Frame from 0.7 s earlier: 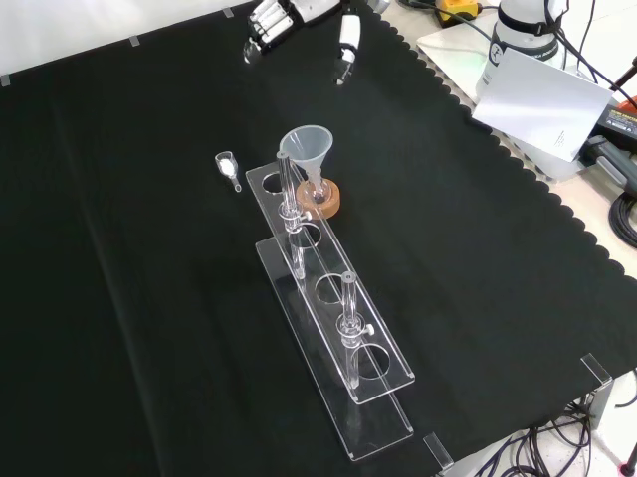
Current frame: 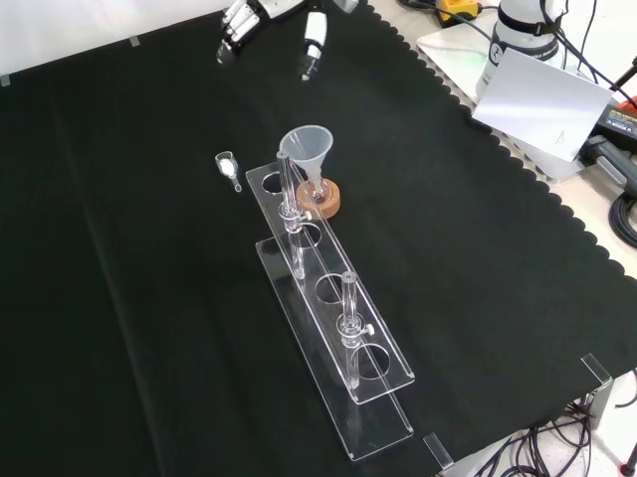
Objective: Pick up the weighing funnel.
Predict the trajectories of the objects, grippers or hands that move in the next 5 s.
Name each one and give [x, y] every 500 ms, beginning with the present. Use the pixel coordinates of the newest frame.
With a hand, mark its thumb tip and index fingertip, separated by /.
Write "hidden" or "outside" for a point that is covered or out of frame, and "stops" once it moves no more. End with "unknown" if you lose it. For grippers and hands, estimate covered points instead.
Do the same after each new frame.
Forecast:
five-fingered robot hand: [304, 79]/[222, 61] [269, 90]/[198, 78] [249, 105]/[186, 98] [248, 126]/[190, 122] [248, 147]/[194, 146] [247, 158]/[197, 158] [247, 163]/[201, 162] [245, 166]/[204, 165] [243, 169]/[206, 168] [239, 169]/[209, 169] [239, 167]/[211, 164]

